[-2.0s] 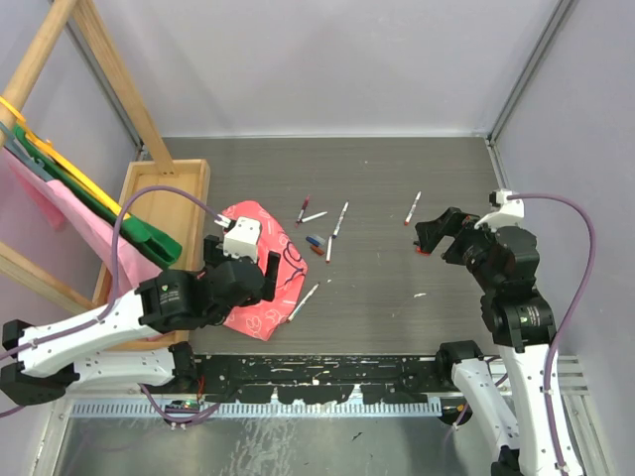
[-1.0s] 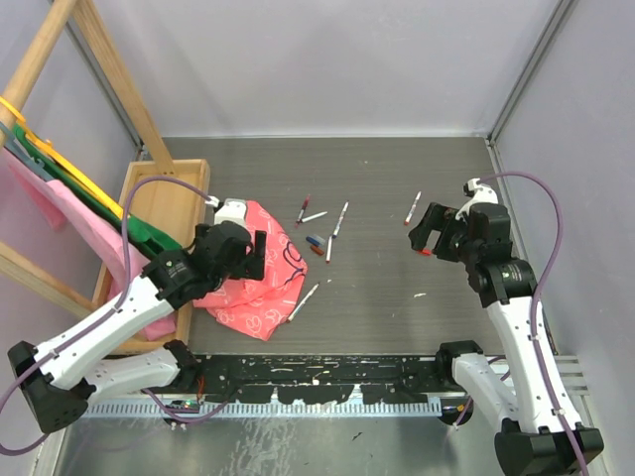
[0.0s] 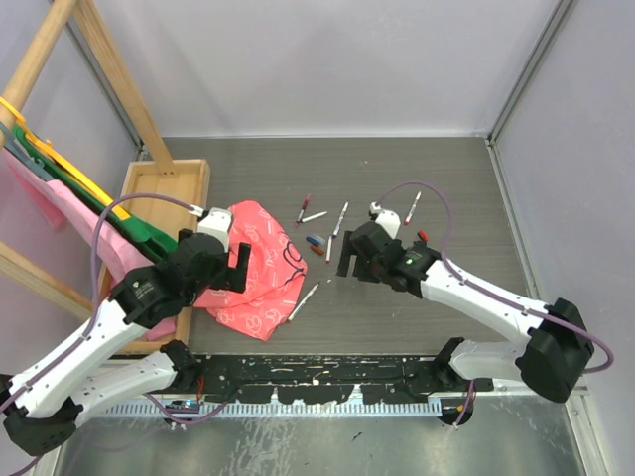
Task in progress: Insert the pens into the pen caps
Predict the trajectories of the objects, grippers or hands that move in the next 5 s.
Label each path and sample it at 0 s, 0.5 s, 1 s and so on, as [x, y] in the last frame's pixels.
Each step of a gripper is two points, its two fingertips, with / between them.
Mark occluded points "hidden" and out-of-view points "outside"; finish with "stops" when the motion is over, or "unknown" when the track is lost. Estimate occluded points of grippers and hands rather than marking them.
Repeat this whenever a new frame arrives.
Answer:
white pen: [304, 301] [304, 301] [304, 301] [304, 301] [308, 299] [323, 289] [341, 277] [364, 257] [339, 250] [319, 250] [315, 252]
robot's left gripper: [206, 259]/[246, 269] [201, 262]/[240, 271] [202, 263]/[241, 272] [202, 263]/[241, 272] [202, 263]/[242, 272] [210, 265]/[248, 276] [225, 258]/[260, 267] [258, 249]/[292, 257] [293, 243]/[320, 255] [312, 244]/[329, 252] [323, 248]/[328, 250]
robot's right gripper: [341, 267]/[373, 272] [309, 280]/[338, 285] [305, 287]/[327, 291] [307, 291]/[324, 294] [311, 292]/[317, 292] [324, 287]/[328, 287] [347, 251]/[351, 251] [369, 240]/[372, 241] [336, 228]/[338, 228] [318, 232]/[320, 231] [316, 232]/[318, 232]

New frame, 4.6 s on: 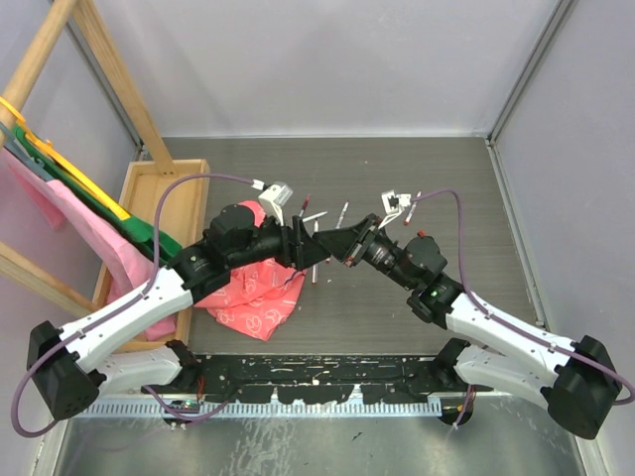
white pen: [316, 251] [315, 252] [312, 253] [290, 255] [268, 258] [249, 267] [239, 271] [237, 275] [229, 276] [219, 277] [219, 277]
robot's left gripper: [315, 246]/[330, 252] [324, 249]/[328, 250] [324, 254]/[326, 255] [294, 258]/[297, 259] [276, 256]/[280, 257] [257, 264]/[261, 266] [248, 270]/[251, 273] [246, 274]/[250, 276] [233, 274]/[236, 277] [226, 274]/[230, 276] [226, 275]/[230, 277]
robot's right gripper: [315, 234]/[317, 233] [319, 232]/[321, 232] [321, 236]/[324, 236] [341, 238]/[350, 238] [371, 252]/[384, 253] [391, 241]/[404, 242] [376, 244]/[388, 244] [350, 235]/[362, 234] [314, 244]/[325, 239] [312, 252]/[321, 246] [314, 255]/[323, 250]

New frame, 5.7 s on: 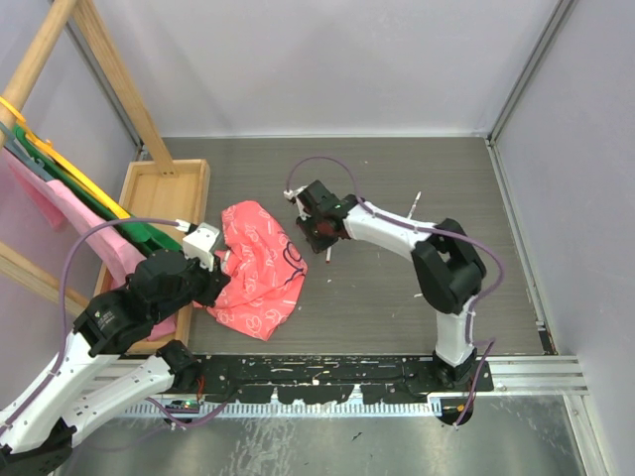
robot's right gripper: [316, 249]/[320, 247] [338, 285]/[341, 281] [330, 301]/[332, 297] [329, 306]/[330, 301] [325, 307]/[327, 297] [322, 291]/[333, 283] [318, 297]/[333, 297] [311, 306]/[334, 307] [311, 310]/[333, 310] [313, 305]/[335, 307] [315, 298]/[337, 300]

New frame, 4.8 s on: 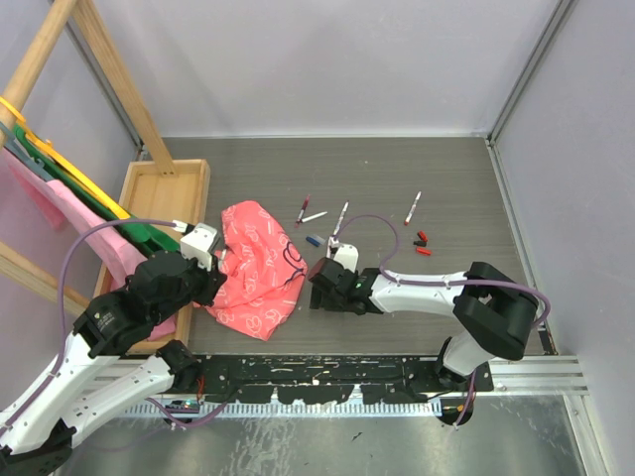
robot's right gripper: [315, 300]/[337, 302] [315, 295]/[337, 296] [314, 305]/[336, 305] [308, 297]/[331, 297] [314, 293]/[327, 292] [318, 293]/[329, 291] [324, 293]/[329, 292] [348, 287]/[353, 285] [347, 287]/[356, 285] stops

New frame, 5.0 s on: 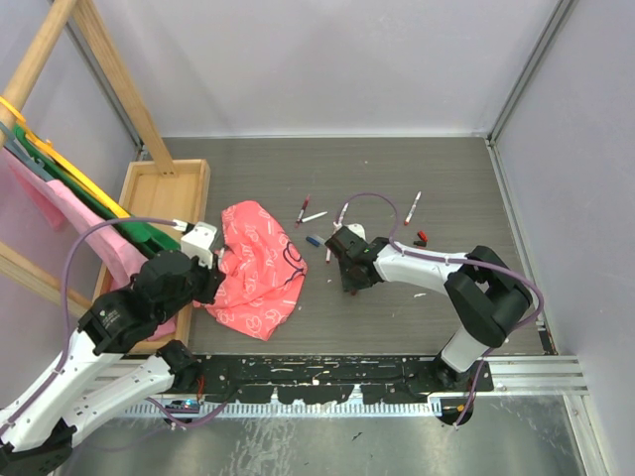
white pen: [215, 274] [221, 274] [228, 274] [239, 273] [255, 267] [257, 254] [271, 247] [277, 244] stops
reddish-brown pen cap: [353, 289] [352, 281] [350, 272] [343, 258] [325, 235] [314, 210] [308, 194] [301, 187] [296, 191] [291, 196] [289, 199]
robot's left gripper: [220, 272]/[224, 274] [222, 273]/[226, 274] [232, 273]/[236, 275] [250, 270]/[254, 272] [267, 267]/[270, 269] [268, 250]/[272, 253] [288, 243]/[291, 245] stops
robot's right gripper: [351, 287]/[358, 286] [351, 286]/[359, 284] [354, 286]/[359, 285] [341, 256]/[346, 255] [323, 234]/[327, 233] [313, 208]/[316, 206] [309, 189]/[311, 187] [299, 185]/[301, 183] [293, 190]/[295, 188] [291, 194]/[293, 192] [289, 198]/[290, 196]

